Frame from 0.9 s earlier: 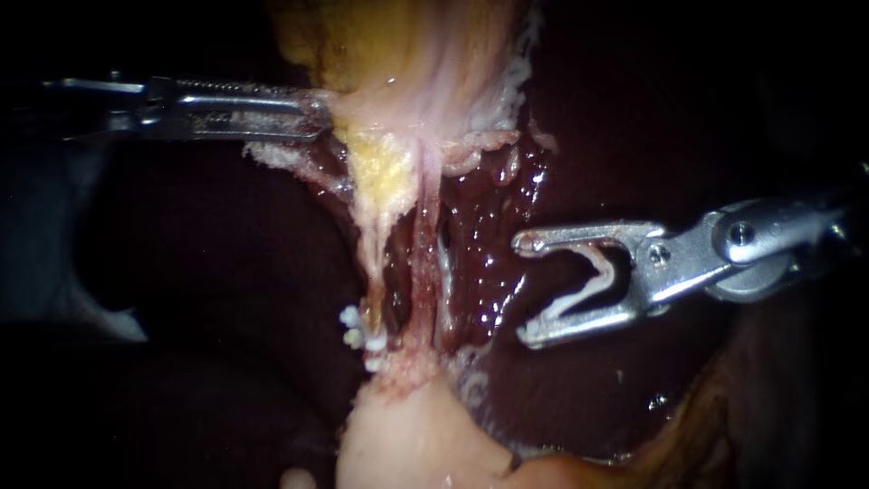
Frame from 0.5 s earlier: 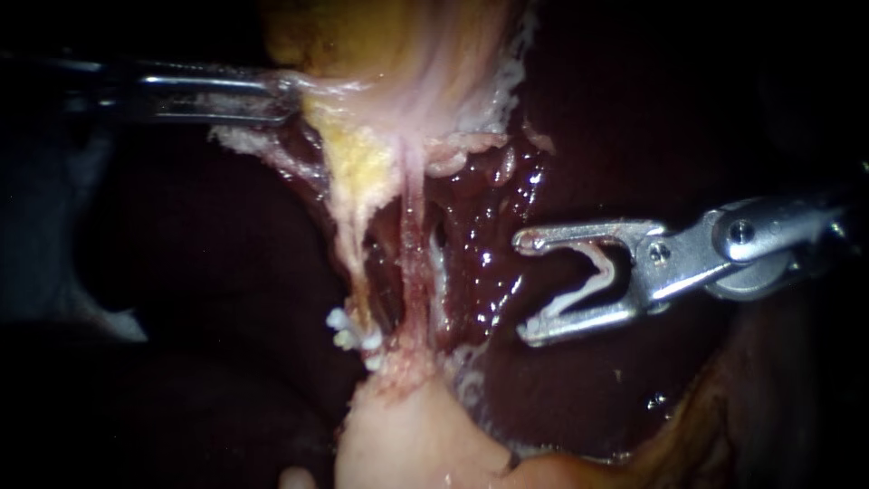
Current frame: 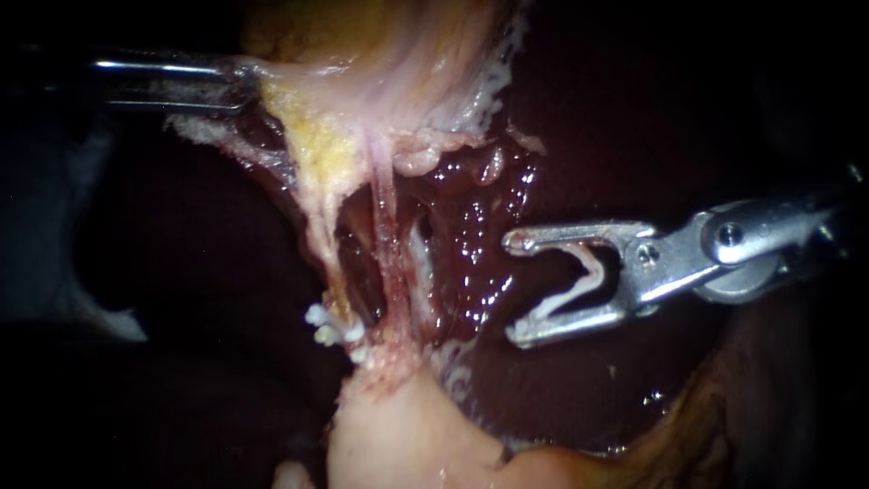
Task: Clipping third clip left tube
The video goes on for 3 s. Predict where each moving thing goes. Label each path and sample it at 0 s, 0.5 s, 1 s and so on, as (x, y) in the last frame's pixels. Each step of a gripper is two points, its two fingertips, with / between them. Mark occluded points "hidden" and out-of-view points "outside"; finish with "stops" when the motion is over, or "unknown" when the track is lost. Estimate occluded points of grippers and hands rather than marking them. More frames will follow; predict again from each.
white surgical clip: (566, 281) (474, 285) (429, 281) (384, 276) (339, 272) (333, 257) (326, 242)
gallbladder with tubes: (372, 103) (376, 106) (379, 106) (382, 106) (386, 106) stops
left gripper: (259, 72)/(255, 105) (267, 75)/(263, 107) (270, 77)/(266, 109) (273, 78)/(269, 111) stops
right gripper: (505, 240)/(511, 337) (417, 250)/(417, 340) (374, 247)/(373, 331) (331, 244)/(329, 323) (288, 242)/(285, 315) (283, 229)/(272, 300) (278, 216)/(258, 284)

